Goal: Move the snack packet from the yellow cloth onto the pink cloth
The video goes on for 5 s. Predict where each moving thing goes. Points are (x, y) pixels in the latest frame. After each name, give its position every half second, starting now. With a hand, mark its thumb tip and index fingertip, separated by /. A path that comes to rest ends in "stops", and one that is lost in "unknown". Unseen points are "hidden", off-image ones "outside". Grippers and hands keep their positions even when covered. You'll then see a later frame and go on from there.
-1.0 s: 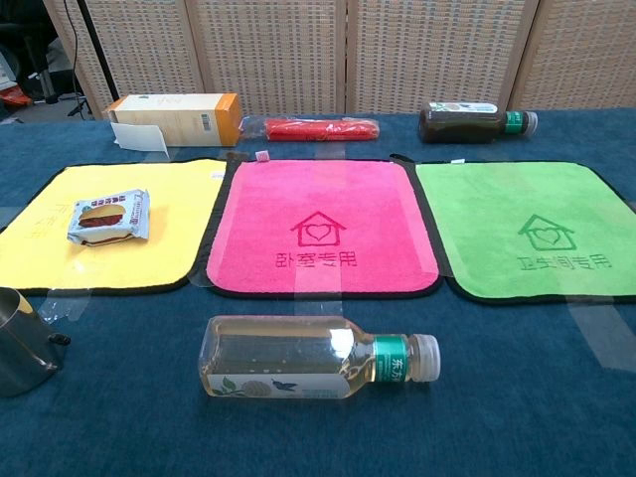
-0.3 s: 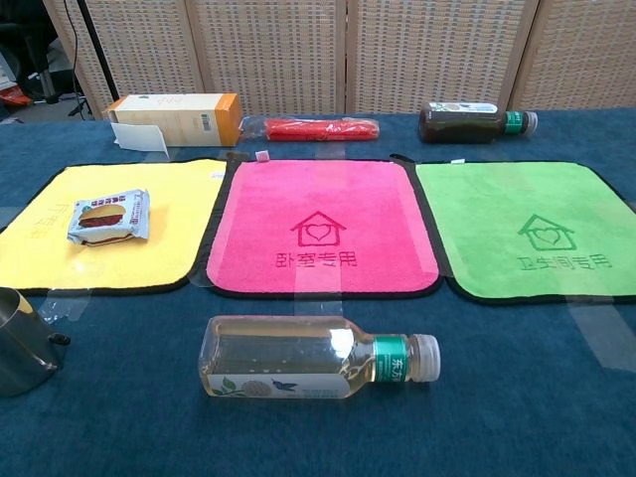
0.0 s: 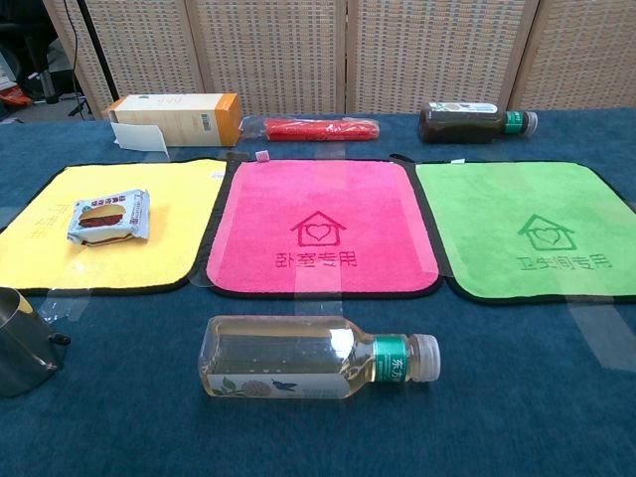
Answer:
white snack packet: (109, 218) (109, 218) (109, 218) (109, 218) (109, 218) (109, 218) (109, 218) (115, 217) (131, 217) (154, 217) (179, 217)
five-fingered robot hand: outside outside outside outside (2, 165)/(11, 148) (30, 175)/(36, 159) (57, 187)/(60, 171) (82, 197)/(85, 179) (107, 201)/(109, 179) (132, 206)/(133, 181) (156, 209)/(157, 182)

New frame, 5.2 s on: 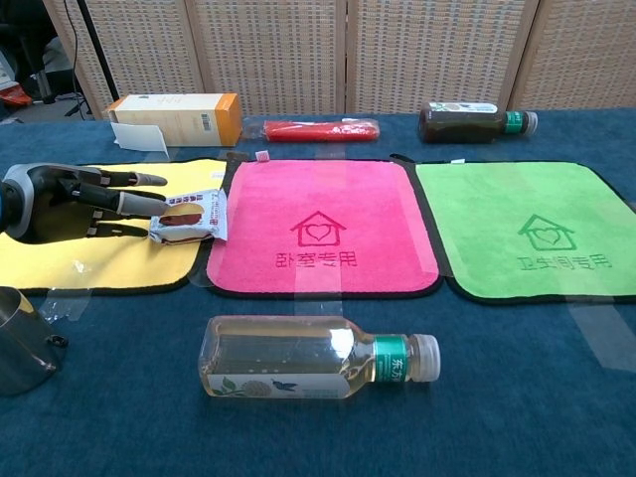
white snack packet: (189, 217) (211, 218) (226, 219) (243, 220) (262, 222) (268, 221) stops
stainless steel pitcher: (17, 340) (23, 336) (29, 334) (34, 332) (39, 331) stops
five-fingered robot hand: (166, 209)/(166, 182) (189, 212)/(188, 184) (206, 211)/(205, 183) (227, 215)/(224, 185) (250, 220)/(244, 188) (243, 194)/(239, 165) (185, 132)/(190, 86) outside outside outside outside

